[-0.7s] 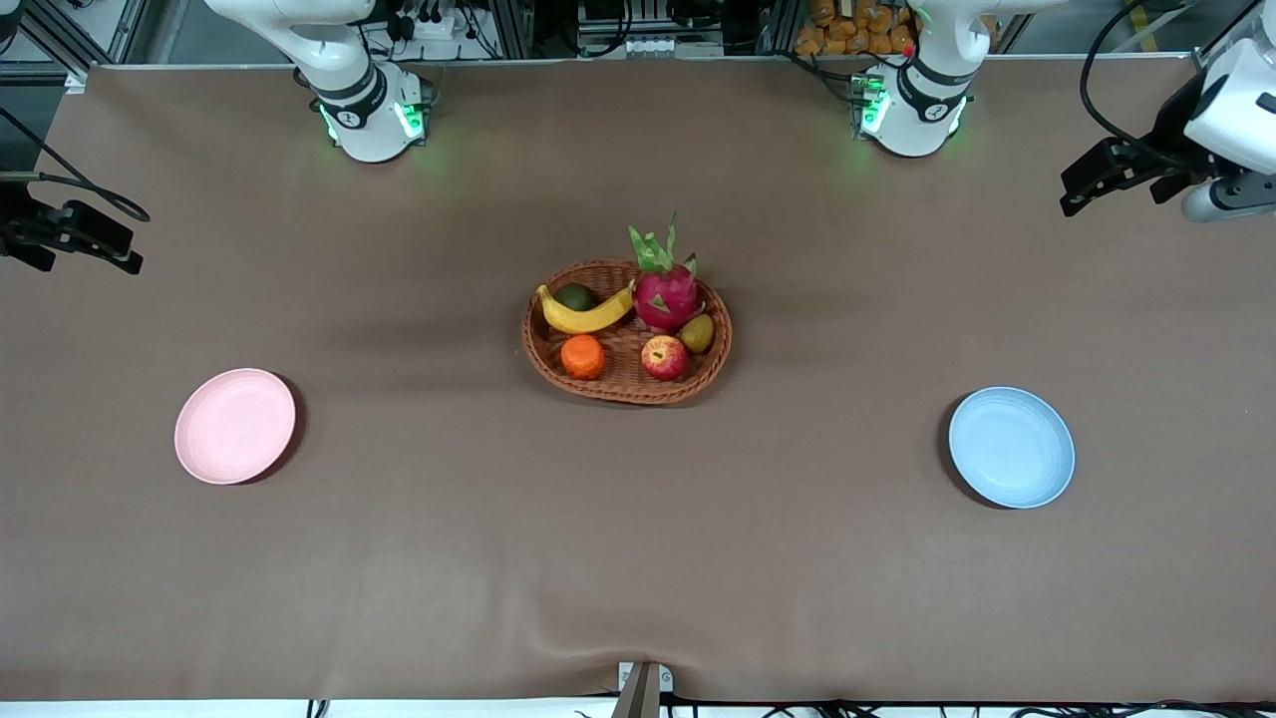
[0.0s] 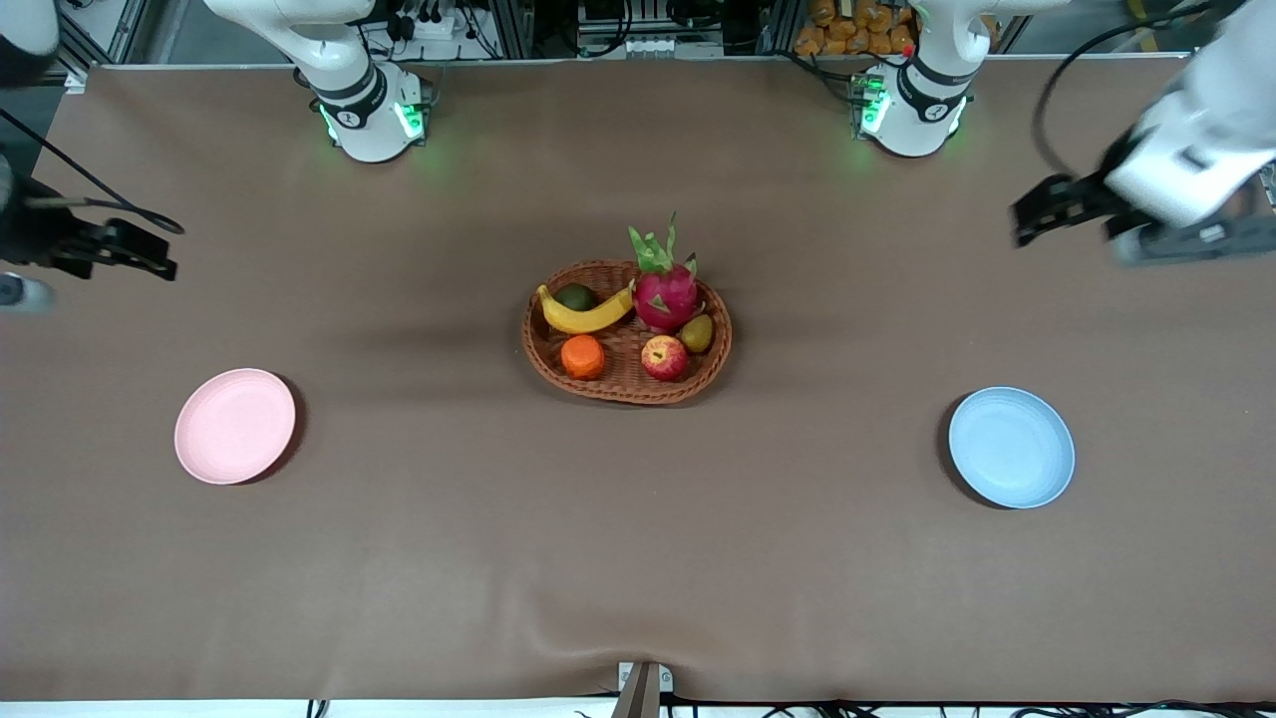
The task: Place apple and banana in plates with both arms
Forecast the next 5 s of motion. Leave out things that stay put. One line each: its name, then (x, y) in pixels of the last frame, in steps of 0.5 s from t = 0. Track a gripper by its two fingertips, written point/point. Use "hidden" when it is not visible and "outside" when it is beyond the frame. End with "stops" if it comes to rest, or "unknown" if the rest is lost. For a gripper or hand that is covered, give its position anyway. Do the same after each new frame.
red apple: (664, 357) hidden hidden hidden (664, 357) hidden hidden hidden (1028, 408) (1046, 428) (1038, 440)
robot's left gripper: (1020, 240)/(1102, 234) (780, 309)/(849, 306) (660, 362)/(717, 357) (647, 362)/(701, 358) (633, 360)/(685, 355) (636, 361)/(678, 357) (700, 353)/(750, 344) (894, 390)/(949, 381) (1003, 415)/(1055, 409) (1022, 436)/(1070, 429) (1018, 453)/(1060, 446)
robot's right gripper: (94, 272)/(171, 273) (209, 298)/(273, 293) (312, 321)/(365, 314) (386, 305)/(435, 295) (442, 305)/(487, 298) (483, 312)/(527, 306) (512, 316)/(555, 311) (544, 310)/(576, 307) (553, 311)/(572, 309) (552, 303)/(569, 302) (528, 308)/(545, 308)

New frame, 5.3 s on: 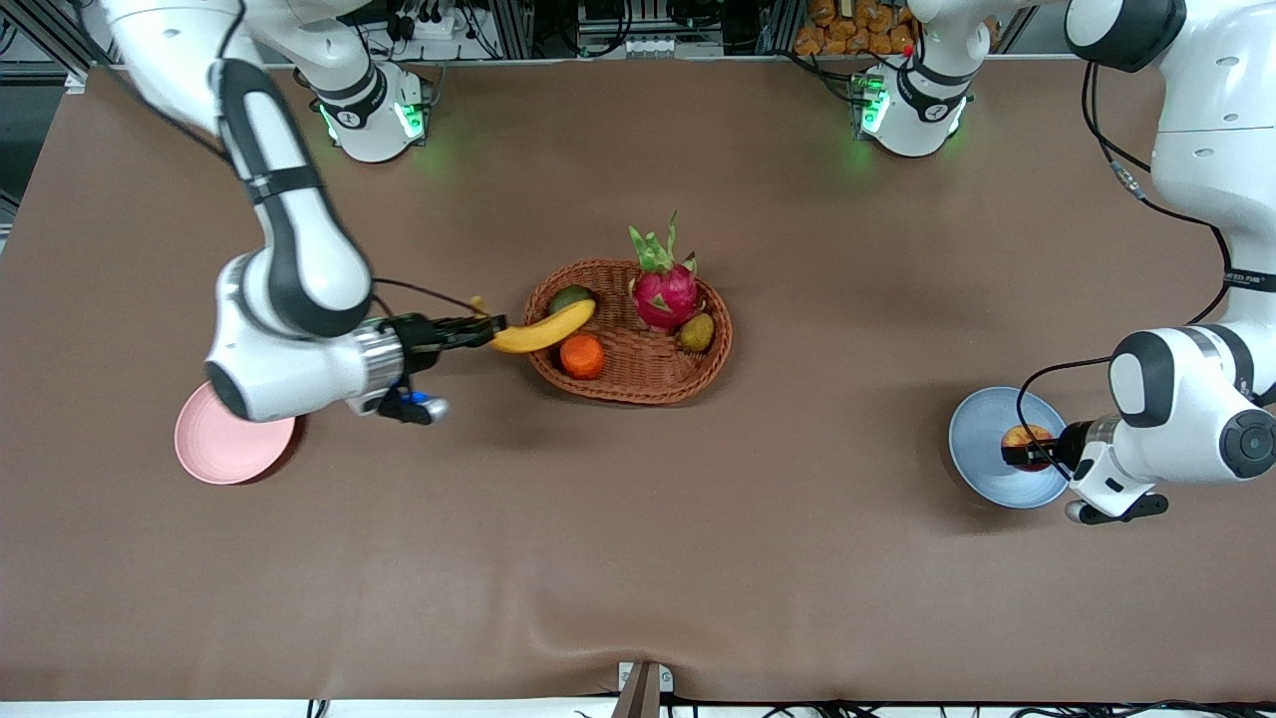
yellow banana: (538, 329) (416, 347) (285, 378) (232, 425) (207, 431) (222, 430) (230, 437) (238, 443) stops
robot's left gripper: (1007, 455)/(1048, 448) (1002, 461)/(1045, 453) (1042, 453)/(1101, 445) (1125, 387)/(1203, 379) (1137, 341)/(1223, 334) (1115, 281)/(1204, 276) (1113, 243)/(1200, 237) (1119, 241)/(1207, 235) (1131, 240)/(1221, 233) (1128, 241)/(1217, 234) (1112, 250)/(1201, 246)
robot's right gripper: (486, 320)/(503, 321) (360, 335)/(377, 336) (231, 363)/(249, 362) (177, 413)/(193, 410) (154, 419)/(169, 414) (171, 415)/(183, 411) (163, 417)/(185, 409) (121, 429)/(152, 414) (90, 420)/(144, 398) (90, 368)/(160, 350) (85, 303)/(160, 296)

